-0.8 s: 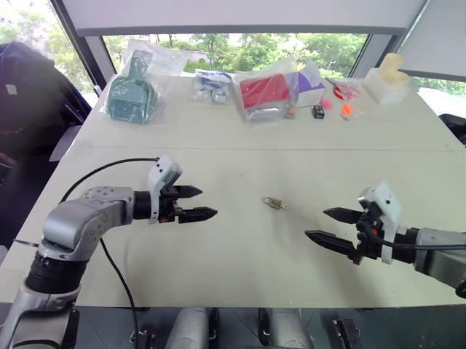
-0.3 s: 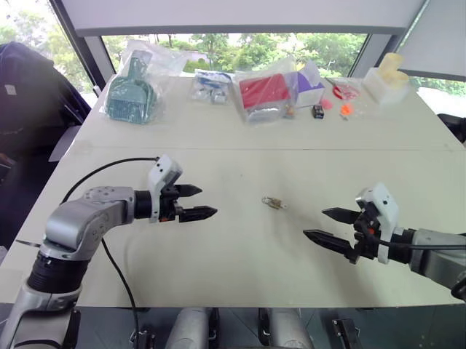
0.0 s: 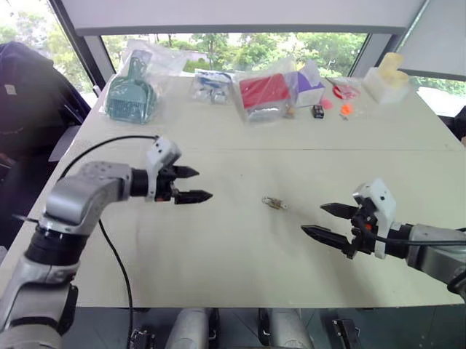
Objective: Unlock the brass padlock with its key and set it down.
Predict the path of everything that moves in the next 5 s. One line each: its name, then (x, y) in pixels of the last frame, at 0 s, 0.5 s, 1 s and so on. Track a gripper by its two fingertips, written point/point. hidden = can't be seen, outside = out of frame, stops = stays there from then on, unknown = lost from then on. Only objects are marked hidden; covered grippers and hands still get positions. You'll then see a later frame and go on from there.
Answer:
brass padlock: (273, 203) (278, 204) (278, 204) (278, 204) (275, 177) (276, 156) (277, 149) (275, 150) (275, 150) (272, 147) (271, 143)
small silver key: (284, 207) (290, 208) (290, 208) (289, 209) (285, 178) (288, 154) (290, 148) (288, 149) (287, 149) (284, 146) (282, 140)
left gripper: (213, 195)/(199, 174) (263, 184)/(266, 153) (274, 215)/(280, 190) (279, 213)/(283, 204) (278, 183)/(281, 175) (280, 162)/(282, 152) (283, 155)/(285, 145) (283, 155)/(284, 145) (282, 155)/(282, 145) (279, 152)/(280, 142) (278, 147)/(279, 137)
right gripper: (301, 227)/(320, 207) (308, 220)/(332, 204) (306, 225)/(335, 214) (306, 222)/(336, 213) (301, 184)/(328, 179) (287, 161)/(310, 158) (281, 152)/(295, 150) (281, 148)/(291, 147) (283, 148)/(289, 146) (281, 145)/(285, 143) (281, 139)/(283, 137)

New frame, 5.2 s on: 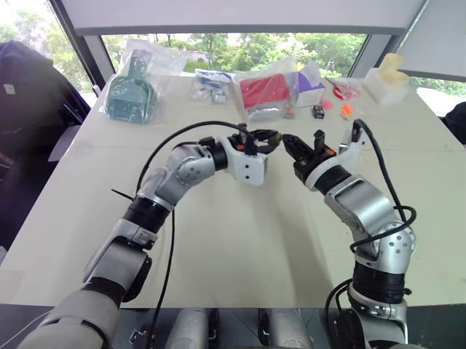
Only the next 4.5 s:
brass padlock: (271, 141) (271, 133) (277, 142) (277, 148) (284, 147) (283, 145) (275, 147) (275, 145) (276, 156) (284, 198)
left gripper: (278, 144)/(280, 135) (278, 137)/(279, 125) (281, 149)/(285, 135) (282, 157)/(287, 137) (266, 155)/(258, 125) (279, 149)/(264, 119) (277, 147)/(266, 116) (277, 145)/(266, 113) (267, 157)/(256, 127) (243, 212)/(236, 182)
right gripper: (282, 137)/(284, 135) (291, 143)/(295, 142) (278, 145)/(288, 142) (274, 149)/(280, 144) (281, 149)/(286, 145) (280, 146)/(285, 143) (273, 151)/(279, 146) (273, 150)/(279, 145) (273, 162)/(279, 158) (282, 201)/(286, 198)

